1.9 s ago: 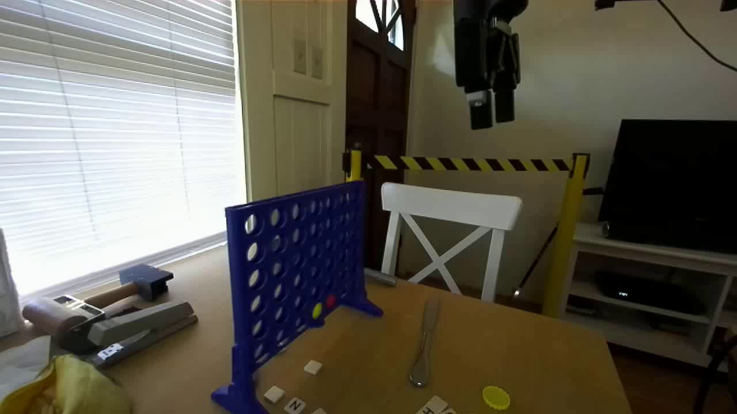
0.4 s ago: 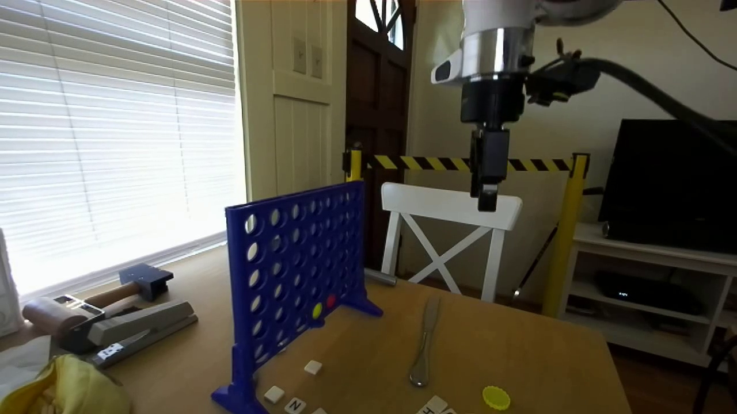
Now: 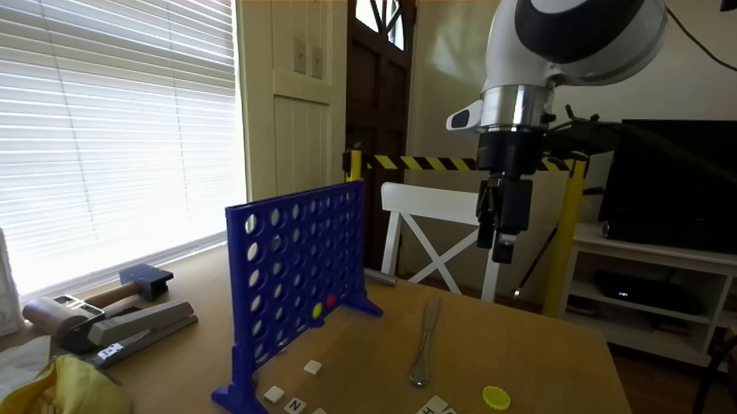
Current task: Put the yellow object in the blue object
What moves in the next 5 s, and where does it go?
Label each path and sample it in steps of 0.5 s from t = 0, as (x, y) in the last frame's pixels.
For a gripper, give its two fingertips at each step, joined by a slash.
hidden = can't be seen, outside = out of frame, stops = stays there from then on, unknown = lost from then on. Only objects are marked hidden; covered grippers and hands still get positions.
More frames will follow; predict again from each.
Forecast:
gripper: (485, 247)/(500, 261) (486, 255)/(503, 268) (487, 295)/(495, 312) (490, 324)/(493, 354) (494, 334)/(499, 367) (492, 336)/(497, 370) (493, 344)/(499, 380) (492, 361)/(496, 386) (489, 364)/(492, 381) stops

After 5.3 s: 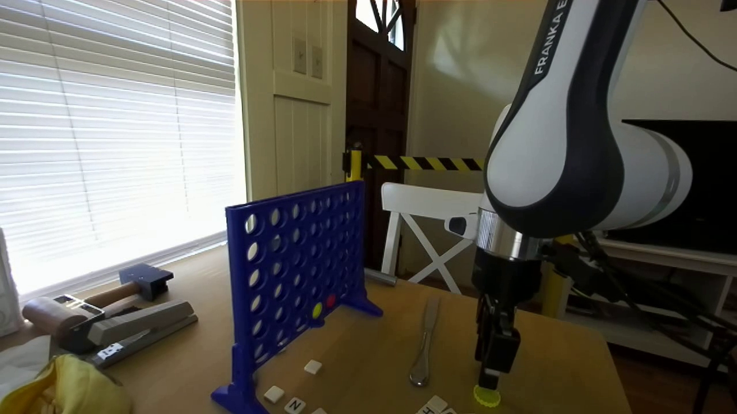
yellow game disc: (487, 396) (487, 396) (487, 396) (487, 396) (487, 396) (485, 393) (483, 388) (475, 379) (447, 347) (426, 313) (409, 260)
gripper: (482, 361)/(487, 385) (480, 356)/(485, 381) (482, 358)/(486, 380) (485, 364)/(488, 385) (487, 370)/(491, 392) (487, 371)/(489, 389) (481, 378)/(482, 381) (477, 373)/(478, 375) (444, 333)/(445, 335) (420, 304)/(422, 306) (402, 252)/(404, 255)

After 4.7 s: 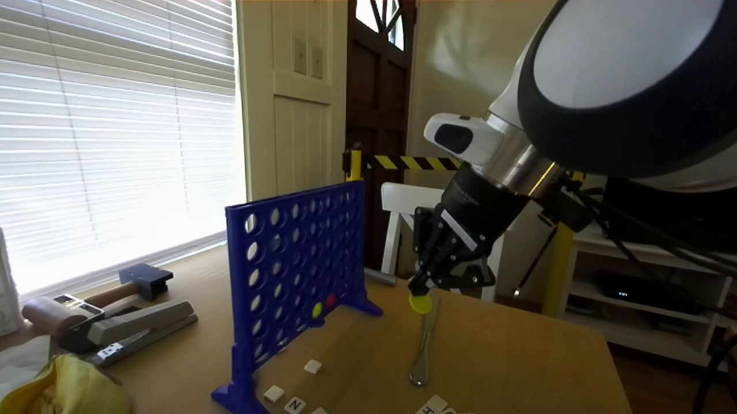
yellow game disc: (420, 302) (404, 243) (404, 241) (385, 187) (362, 142) (348, 117) (344, 114) (335, 112) (324, 110) (320, 123) (320, 144)
gripper: (415, 291)/(416, 294) (397, 229)/(399, 232) (400, 236)/(402, 239) (380, 174)/(382, 176) (360, 122)/(361, 124) (345, 102)/(346, 105) (345, 102)/(346, 105) (325, 92)/(325, 95) (323, 97)/(324, 100) (313, 102)/(314, 105) (319, 134)/(319, 137)

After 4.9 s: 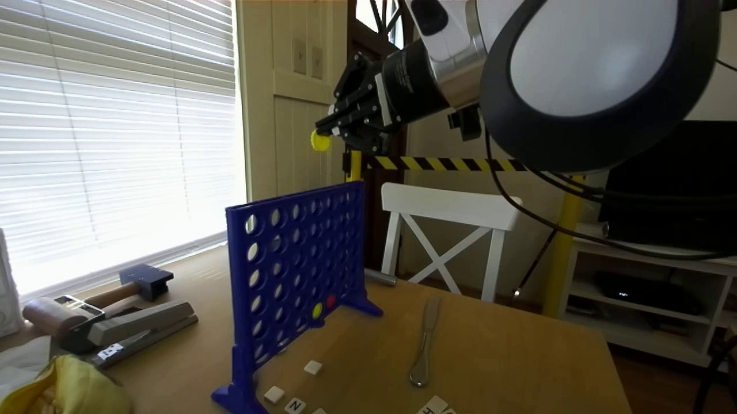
yellow game disc: (320, 140) (321, 155) (323, 165) (326, 168) (330, 172) (329, 174) (327, 177) (326, 176) (327, 176) stops
gripper: (318, 128)/(319, 130) (320, 147)/(320, 150) (319, 154)/(319, 157) (324, 157)/(324, 159) (328, 162)/(328, 165) (326, 164)/(326, 167) (326, 166)/(326, 169) (326, 166)/(327, 169) (324, 166)/(325, 169) (328, 169)/(328, 172) (328, 171)/(328, 174)

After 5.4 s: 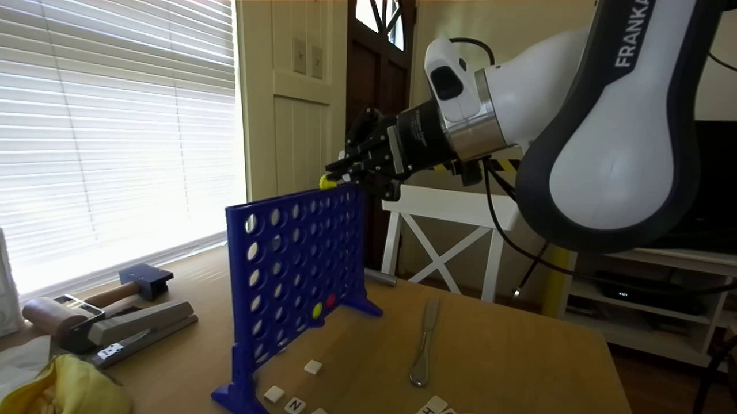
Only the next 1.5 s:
yellow game disc: (328, 183) (330, 282) stops
gripper: (327, 171)/(328, 177) (326, 155)/(334, 192) (354, 145)/(370, 199) (377, 123)/(386, 161)

